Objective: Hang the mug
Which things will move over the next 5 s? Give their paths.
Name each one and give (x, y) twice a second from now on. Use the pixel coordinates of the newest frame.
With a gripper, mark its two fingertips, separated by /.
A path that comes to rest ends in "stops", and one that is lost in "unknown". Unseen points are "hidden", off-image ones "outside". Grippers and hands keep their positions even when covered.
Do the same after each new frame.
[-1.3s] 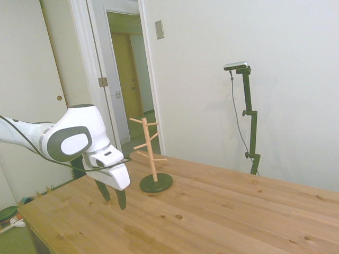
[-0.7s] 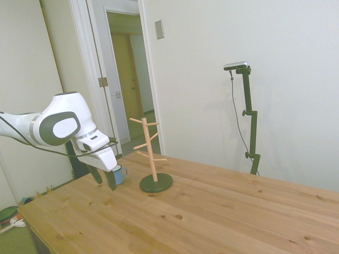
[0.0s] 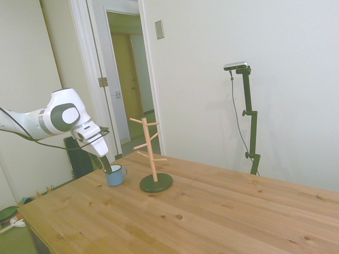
blue mug: (115, 175) (115, 175) (115, 175) (115, 175) (115, 175) (115, 175) (114, 176) (113, 174) (106, 148) (113, 135) (120, 122)
gripper: (110, 170)/(102, 166) (108, 160)/(100, 157) (111, 165)/(104, 163) (114, 167)/(107, 165) (112, 168)/(104, 166) (112, 169)/(107, 168) (112, 171)/(107, 170) (109, 170)/(109, 170) (101, 145)/(101, 145) (103, 127)/(103, 127) (115, 119)/(115, 119)

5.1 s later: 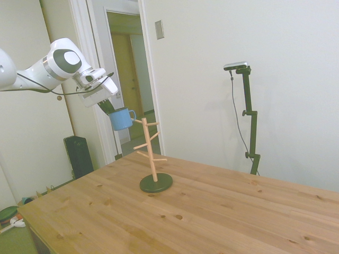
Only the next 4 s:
blue mug: (121, 119) (122, 119) (117, 119) (120, 119) (122, 119) (123, 123) (125, 126) (127, 127) (128, 128)
gripper: (116, 118)/(116, 118) (112, 118)/(112, 118) (110, 119)/(110, 119) (114, 119)/(114, 119) (116, 119)/(116, 119) (117, 123)/(117, 123) (118, 126)/(118, 126) (121, 127)/(121, 127) (122, 127)/(122, 127)

